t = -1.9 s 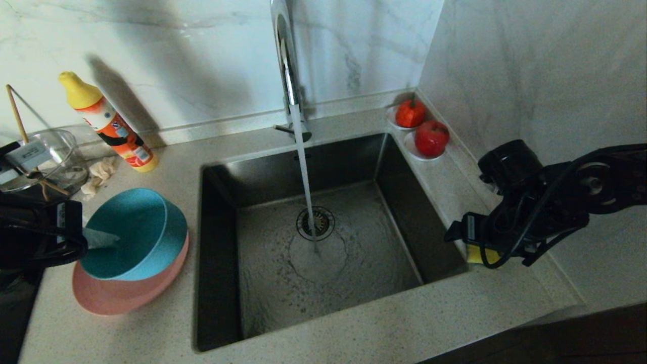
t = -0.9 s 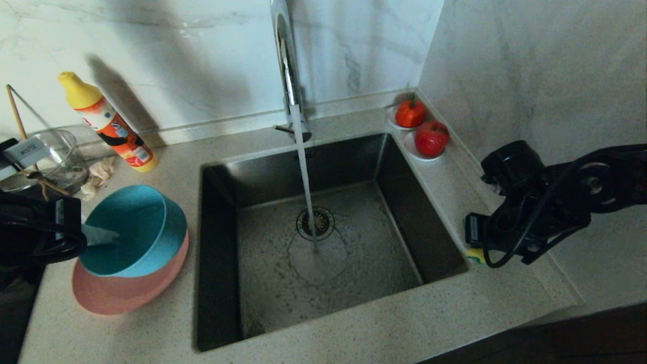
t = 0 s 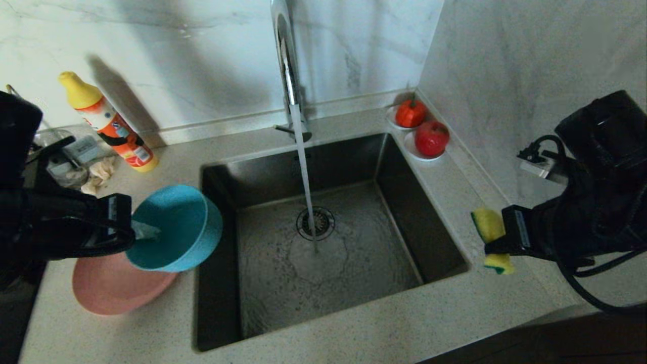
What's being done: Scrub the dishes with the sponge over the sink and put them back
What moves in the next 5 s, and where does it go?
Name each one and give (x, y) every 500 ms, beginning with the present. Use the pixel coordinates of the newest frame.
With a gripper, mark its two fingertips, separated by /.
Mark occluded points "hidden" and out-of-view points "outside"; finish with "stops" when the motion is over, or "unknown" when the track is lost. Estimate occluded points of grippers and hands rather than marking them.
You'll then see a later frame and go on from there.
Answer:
blue bowl: (174, 229) (225, 219) (253, 210) (280, 201) (291, 186) (291, 189) (290, 192) (269, 213) (223, 219) (221, 201) (216, 178)
yellow and green sponge: (492, 242) (509, 255) (517, 261) (524, 267) (533, 273) (538, 275) (543, 277) (559, 309) (571, 342) (584, 355) (597, 358)
robot's left gripper: (152, 233)/(153, 233) (202, 226)/(203, 225) (241, 216)/(242, 215) (260, 209)/(261, 208) (270, 195)/(271, 194) (273, 193)/(274, 192) (267, 201)/(269, 200) (242, 218)/(244, 218) (193, 211)/(195, 211) (186, 188)/(188, 189) (182, 149)/(184, 150)
robot's right gripper: (495, 251)/(496, 252) (511, 268)/(513, 268) (518, 274)/(520, 274) (525, 280)/(526, 280) (533, 286)/(534, 287) (538, 289)/(540, 289) (542, 292)/(543, 292) (556, 324)/(557, 324) outside outside outside

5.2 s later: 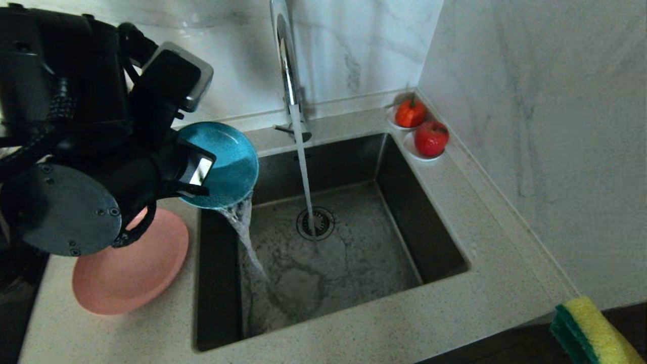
blue bowl: (212, 166) (205, 145) (199, 113) (185, 87) (180, 97) (182, 124) (201, 164) (232, 231) (247, 241) (260, 207) (275, 210)
yellow and green sponge: (603, 356) (604, 354) (605, 348) (606, 345) (605, 344) (604, 343) (600, 336) (638, 340) (580, 352) (432, 335) (327, 348)
robot's left gripper: (178, 137)/(180, 138) (171, 112)/(173, 113) (163, 80)/(165, 82) (134, 43)/(137, 45) (132, 47)/(135, 48) (141, 80)/(144, 82) (173, 124)/(176, 125) (211, 208)/(213, 209) (223, 225)/(225, 225) (234, 191)/(236, 191) (244, 186)/(246, 186)

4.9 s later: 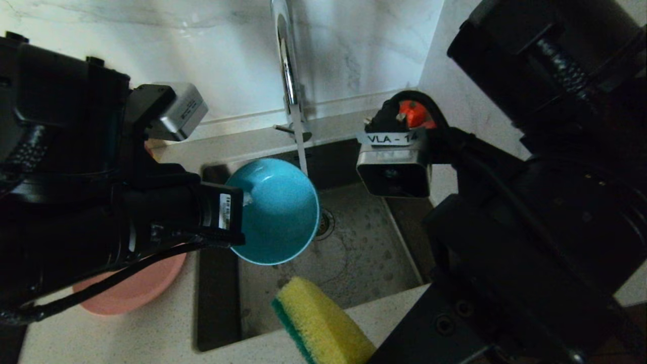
blue bowl: (269, 211) (292, 206) (311, 210) (312, 221) (313, 226) (315, 230) (316, 234) (318, 231) (319, 221) stops
yellow and green sponge: (331, 349) (318, 345) (329, 328) (340, 295) (345, 271) (350, 246) (354, 225) (342, 229) (325, 253) (319, 268) (327, 261)
robot's left gripper: (240, 195)/(242, 195) (261, 187)/(263, 188) (277, 194)/(279, 194) (277, 202)/(278, 202) (284, 210)/(286, 211) (281, 210)/(283, 210) (282, 212)/(284, 213) (283, 211)/(285, 212) (282, 201)/(284, 201) (283, 198)/(285, 198) (281, 194)/(284, 194)
robot's right gripper: outside outside outside (333, 315)/(334, 316) (320, 279)/(322, 280) (335, 249)/(337, 251) (348, 226)/(349, 228) (331, 226)/(332, 228) (318, 263)/(320, 265) (293, 283)/(295, 285) (313, 284)/(314, 285)

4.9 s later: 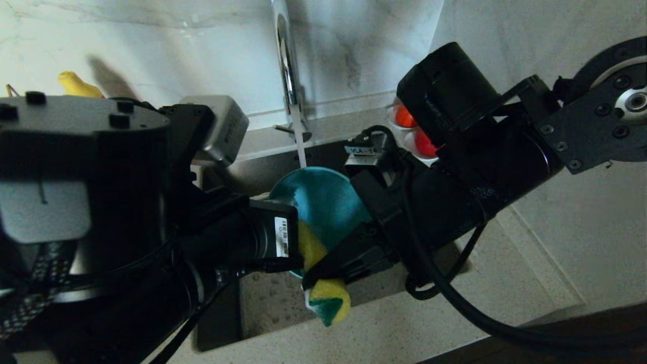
blue bowl: (319, 222) (314, 217) (314, 223) (313, 226) (308, 220) (292, 220) (274, 235) (264, 224) (285, 203) (289, 190) (290, 193)
yellow and green sponge: (319, 271) (347, 234) (352, 217) (356, 213) (375, 217) (440, 211) (529, 193) (568, 194) (581, 220) (586, 224) (590, 229)
robot's left gripper: (282, 196)/(285, 196) (277, 195)/(279, 196) (278, 204)/(280, 204) (279, 207)/(281, 208) (272, 197)/(274, 197) (260, 203)/(262, 203) (238, 232)/(239, 232) (234, 226)/(235, 226) (260, 210)/(262, 210) (264, 197)/(265, 197) (267, 201)/(268, 201)
robot's right gripper: (302, 292)/(304, 294) (336, 248)/(338, 249) (342, 214)/(343, 216) (336, 209)/(337, 211) (363, 226)/(364, 228) (418, 221)/(419, 224) (533, 190)/(532, 193) (574, 200)/(572, 203) (588, 236)/(587, 238) (589, 242)/(587, 244) (598, 248)/(597, 250)

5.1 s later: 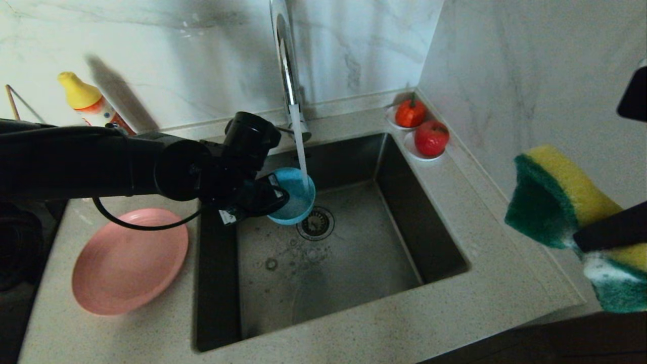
blue bowl: (287, 196) (269, 214) (222, 215) (210, 184) (197, 152) (184, 128) (177, 112) (177, 105) (183, 125) (189, 145) (194, 186)
yellow and green sponge: (592, 230) (598, 230) (607, 238) (597, 241) (588, 245) (583, 238) (576, 239) (576, 237) (577, 239) stops
robot's left gripper: (263, 204)/(264, 204) (242, 222)/(243, 221) (188, 211)/(190, 211) (174, 185)/(176, 186) (160, 137)/(163, 137) (150, 117)/(152, 117) (139, 101)/(142, 101) (126, 77)/(129, 77) (103, 52)/(106, 52) (136, 111)/(138, 111) (177, 183)/(179, 183)
robot's right gripper: (600, 248)/(598, 251) (609, 249)/(607, 251) (620, 257)/(618, 259) (613, 265)/(612, 267) (590, 262)/(588, 264) (581, 255)/(580, 257) (571, 254)/(570, 256) (574, 252)/(573, 254) (571, 254)/(570, 256) (575, 258)/(574, 259) (581, 253)/(580, 255)

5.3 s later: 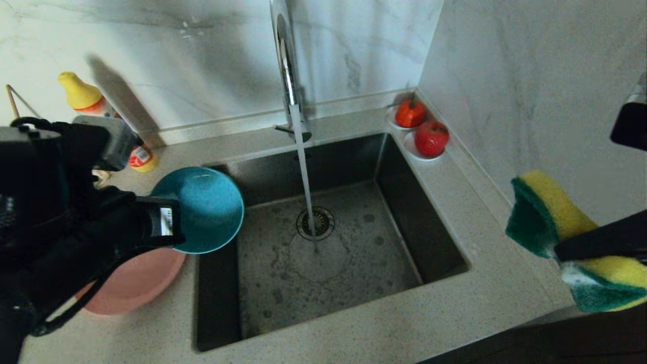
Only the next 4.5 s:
blue bowl: (196, 210) (100, 226) (33, 227) (5, 247) (0, 260) stops
yellow and green sponge: (579, 243) (576, 240) (576, 239) (575, 240) (571, 240) (566, 242) (560, 242) (559, 243) (560, 244) (564, 249)
robot's left gripper: (165, 195)/(167, 195) (51, 223)/(53, 223) outside outside outside outside outside outside outside outside
robot's right gripper: (574, 259)/(573, 260) (572, 254)/(571, 256) (570, 253)/(570, 255) (568, 253)/(567, 254) (565, 254)/(564, 255) (560, 255)/(560, 256) (553, 255)/(553, 256) (552, 255)/(552, 257) (551, 259)/(551, 260) (556, 262)/(556, 264)

